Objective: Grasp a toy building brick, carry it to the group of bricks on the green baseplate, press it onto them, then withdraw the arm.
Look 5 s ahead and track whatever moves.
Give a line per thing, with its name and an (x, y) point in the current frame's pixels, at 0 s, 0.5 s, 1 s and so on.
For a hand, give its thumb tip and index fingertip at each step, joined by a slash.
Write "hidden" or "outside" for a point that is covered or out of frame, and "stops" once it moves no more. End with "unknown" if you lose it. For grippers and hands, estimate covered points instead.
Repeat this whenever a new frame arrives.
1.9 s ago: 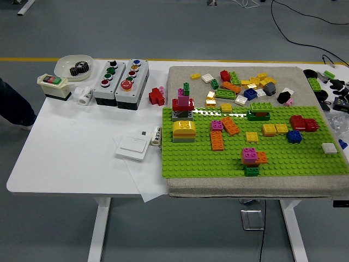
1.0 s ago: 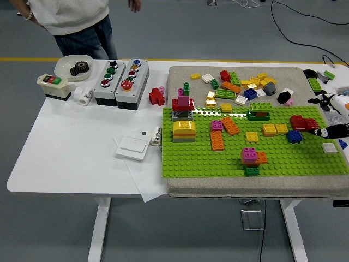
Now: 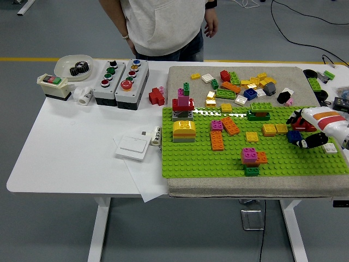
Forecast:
white five-fingered robot hand: (292, 143)/(286, 123) (292, 143)/(288, 127) (294, 144)/(290, 130) stops
human hand with bead bracelet on the left: (138, 52)/(139, 58) (166, 55)/(163, 62) (152, 55)/(144, 61) (146, 56)/(136, 60) stops
human hand with black watch on the right: (205, 32)/(208, 37) (251, 55)/(252, 60) (252, 60)/(267, 60) (252, 63)/(273, 60) stops

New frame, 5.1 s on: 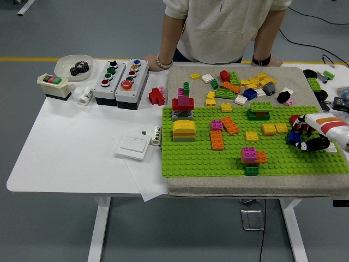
blue square toy brick: (293, 138) (291, 135) (287, 136) (271, 134) (257, 138) (251, 145) (250, 148) stops
white five-fingered robot hand: (292, 144)/(292, 130) (290, 141)/(290, 128) (287, 142)/(284, 129) (271, 141)/(267, 127) (258, 146)/(254, 130) (252, 153)/(247, 138) (251, 156)/(246, 140) (252, 157)/(247, 141) stops
human hand with black watch on the right: (252, 63)/(273, 60) (252, 63)/(273, 60) (252, 63)/(273, 60) (252, 63)/(273, 60) (252, 63)/(273, 60) (252, 63)/(273, 60) (252, 63)/(273, 60) (252, 63)/(273, 60) (256, 64)/(273, 63) (264, 72)/(273, 76) (246, 83)/(259, 93)

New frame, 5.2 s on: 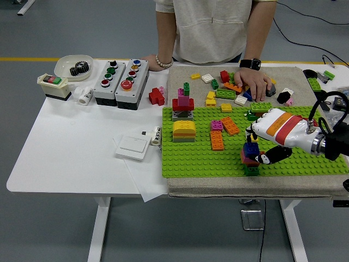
white five-fingered robot hand: (253, 158)/(249, 142) (254, 158)/(248, 142) (253, 159)/(244, 138) (253, 156)/(243, 122) (251, 159)/(244, 123) (248, 168)/(246, 140) (250, 172)/(249, 145) (250, 174)/(249, 148) (248, 176)/(248, 151) (248, 178)/(248, 154) (249, 180)/(248, 155)
human hand with black watch on the right: (239, 87)/(254, 99) (238, 87)/(254, 99) (234, 107)/(250, 122) (228, 131)/(244, 146) (238, 128)/(252, 141) (255, 121)/(264, 134) (255, 121)/(264, 134) (258, 116)/(268, 130) (261, 97)/(273, 111) (258, 82)/(272, 89) (254, 83)/(268, 90)

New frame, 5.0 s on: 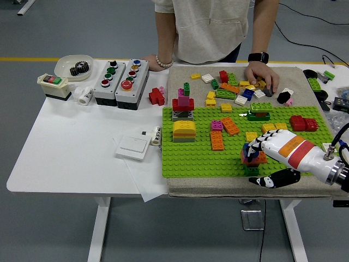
white five-fingered robot hand: (249, 180)/(248, 155) (249, 179)/(248, 155) (250, 179)/(249, 155) (250, 180)/(249, 156) (248, 182)/(248, 158) (250, 178)/(250, 155) (252, 161)/(253, 142) (271, 131)/(269, 115) (285, 119)/(281, 103) (278, 130)/(279, 114) (270, 134)/(271, 121)
human hand with bead bracelet on the left: (146, 56)/(136, 60) (146, 56)/(136, 60) (146, 56)/(137, 60) (147, 56)/(137, 61) (142, 49)/(134, 54) (109, 22)/(104, 28) (55, 25)/(59, 31) outside outside outside outside
human hand with black watch on the right: (254, 83)/(268, 90) (254, 84)/(269, 90) (254, 84)/(269, 90) (253, 83)/(269, 90) (245, 74)/(264, 82) (211, 48)/(225, 49) (116, 51)/(123, 52) (57, 59)/(64, 63) outside outside outside

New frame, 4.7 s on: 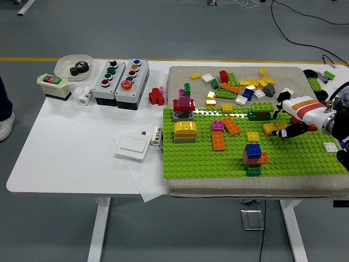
human hand with bead bracelet on the left: outside outside outside outside outside (44, 28)/(43, 33) outside outside (142, 15)/(137, 9) outside outside
human hand with black watch on the right: outside outside (28, 4)/(31, 6) (45, 4)/(48, 7) outside outside outside outside outside outside outside

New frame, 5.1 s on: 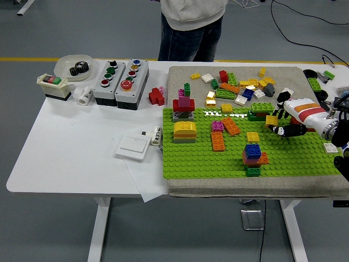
yellow square toy brick: (272, 122) (270, 106) (264, 111) (258, 129) (256, 139) (257, 142) (257, 144) (256, 145) (256, 146) stops
white five-fingered robot hand: (269, 127)/(273, 115) (268, 112)/(271, 99) (262, 118)/(264, 104) (257, 136)/(257, 120) (255, 146)/(255, 130) (257, 150)/(257, 134) (257, 152)/(256, 136) (256, 153)/(255, 137) (256, 155)/(255, 139) stops

